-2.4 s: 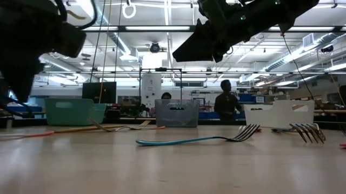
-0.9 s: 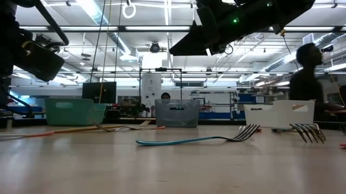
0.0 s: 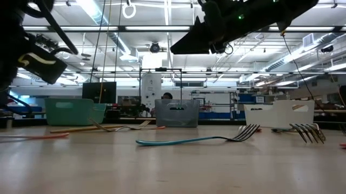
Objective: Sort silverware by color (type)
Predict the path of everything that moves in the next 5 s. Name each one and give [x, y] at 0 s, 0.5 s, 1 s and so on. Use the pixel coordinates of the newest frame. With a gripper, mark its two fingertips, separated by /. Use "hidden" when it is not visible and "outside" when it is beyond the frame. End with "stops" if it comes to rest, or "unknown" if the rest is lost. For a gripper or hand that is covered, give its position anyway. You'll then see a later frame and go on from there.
red-handled fork: [21, 137] [50, 125] [80, 113] [107, 104] [126, 101] [145, 94] [165, 81] [180, 67] [191, 52] [196, 45] [197, 42]
robot's left gripper: outside [8, 134]/[7, 135] [63, 117]/[62, 117] [100, 108]/[99, 108] [116, 106]/[116, 106] [133, 99]/[133, 99] [159, 88]/[159, 88] [181, 69]/[181, 68] [193, 52]/[193, 51] [198, 44]/[198, 41] [198, 43]/[199, 38]
robot's right gripper: [172, 51]/[174, 52] [181, 58]/[183, 60] [189, 67]/[190, 67] [188, 62]/[189, 60] [191, 61]/[191, 59] [199, 63]/[196, 58] [197, 57]/[194, 50] [201, 55]/[195, 45] [199, 53]/[193, 43] [196, 50]/[193, 45] [195, 48]/[194, 47]

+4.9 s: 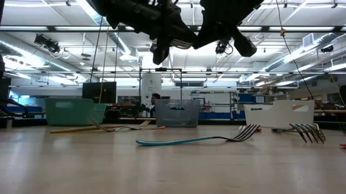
red-handled fork: [197, 41] [199, 43] [205, 50] [214, 59] [227, 72] [232, 82] [239, 87] [254, 88] [266, 89] [275, 97] [276, 102]
robot's left gripper: [198, 42]/[199, 39] [196, 49]/[199, 36] [188, 57]/[191, 48] [185, 43]/[189, 38] [179, 50]/[182, 48] [160, 32]/[163, 28] [148, 14]/[152, 9] [146, 8]/[148, 2] [145, 9]/[147, 4] [142, 4]/outside [141, 3]/outside
robot's right gripper: [195, 48]/[195, 47] [194, 49]/[194, 48] [201, 57]/[201, 57] [212, 66]/[212, 66] [228, 82]/[228, 82] [229, 92]/[229, 92] [234, 94]/[234, 94] [253, 95]/[253, 95] [264, 97]/[264, 97] [273, 104]/[273, 104] [274, 111]/[274, 111]

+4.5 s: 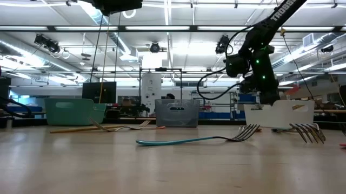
red-handled fork: [276, 97] [276, 102] [276, 107] [276, 108] [276, 108] [273, 106] [270, 103] [275, 97] [248, 81] [196, 53] [182, 32]
white plastic basket: [279, 114] [278, 114] [277, 113] [276, 112] [276, 113] [274, 113] [272, 114] stops
robot's left gripper: [142, 4]/outside [141, 3]/outside [141, 3]/outside [141, 3]/outside [141, 4]/outside [141, 6]/outside [138, 22]/[138, 15] [134, 44]/[135, 43] [137, 48]/[139, 42] [152, 54]/[155, 47] [165, 43]/[169, 35]
robot's right gripper: [273, 105]/[273, 105] [274, 112]/[274, 111] [273, 114]/[273, 112] [271, 116]/[271, 116] [271, 116]/[271, 115] [267, 109]/[267, 108] [264, 106]/[264, 106] [272, 105]/[272, 104] [241, 87]/[241, 87] [186, 53]/[186, 53] [164, 19]/[164, 19]

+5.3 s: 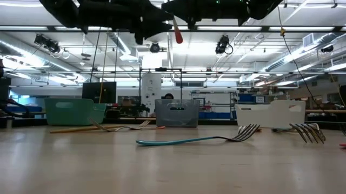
red-handled fork: [174, 19] [176, 12] [175, 11] [167, 14] [150, 30] [133, 50] [115, 71] [101, 82] [88, 91] [78, 101] [78, 113]
robot's left gripper: [172, 25]/[174, 16] [179, 19]/[181, 12] [180, 14]/[180, 13] [170, 15]/[170, 15] [158, 36]/[158, 35] [134, 54]/[134, 54] [116, 76]/[117, 76] [94, 74]/[94, 74] [73, 94]/[74, 94] [70, 109]/[70, 109] [68, 113]/[74, 115]
robot's right gripper: [162, 6]/[162, 6] outside outside outside/[173, 8] [182, 19]/[183, 26] [195, 53]/[198, 54] [198, 56]/[202, 61] [191, 50]/[195, 58] [191, 49]/[194, 57] [191, 50]/[195, 59] [195, 59]/[199, 67]

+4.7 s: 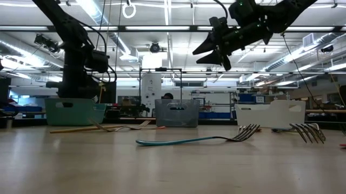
red-handled fork: [79, 106] [77, 118] hidden hidden hidden hidden hidden hidden hidden hidden hidden
orange-red-handled fork: [250, 129] [250, 129] [250, 129] [250, 129] [250, 129] [249, 129] [247, 129] [244, 129] [232, 119] [211, 91] [185, 58]
robot's left gripper: [69, 114]/[70, 114] [75, 107]/[81, 108] [100, 87]/[104, 85] [115, 81]/[118, 78] [115, 81]/[119, 77] [111, 76]/[114, 73] [124, 49]/[127, 45] [131, 36]/[133, 32] [134, 33]/[136, 30] [137, 45]/[139, 42] [145, 46]/[148, 42]
robot's right gripper: [193, 53]/[196, 62] [196, 60]/[200, 68] [201, 70]/[205, 76] [224, 86]/[225, 91] [263, 94]/[254, 99] [260, 125]/[250, 125] [257, 137]/[248, 136] [251, 135]/[250, 135] [237, 121]/[236, 121] [212, 93]/[212, 93] [186, 59]/[186, 59]

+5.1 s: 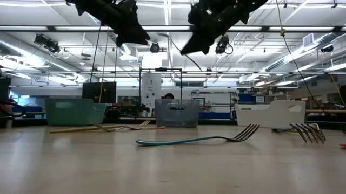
orange-red-handled fork: [180, 51] [169, 28] [168, 17] [168, 16] [167, 15] [167, 15] [167, 15] [165, 16] [155, 24] [137, 40] [123, 58]
robot's left gripper: [148, 43]/[150, 39] [152, 36]/[154, 30] [166, 31]/[168, 25] [168, 27]/[170, 22] [171, 21]/[174, 16] [172, 24]/[175, 19] [172, 25]/[175, 19] [172, 26]/[173, 25] [158, 32]/[158, 32] [137, 48]/[137, 48] [131, 52]/[131, 52]
robot's right gripper: [181, 52]/[181, 52] [168, 29]/[168, 30] [167, 15]/[167, 16] [166, 14]/[166, 14] [165, 9]/[165, 10] [165, 10]/[165, 10] [165, 10]/[166, 11] [164, 14]/[166, 16] [166, 16]/[170, 23] [167, 23]/[172, 30] [170, 33]/[174, 40]

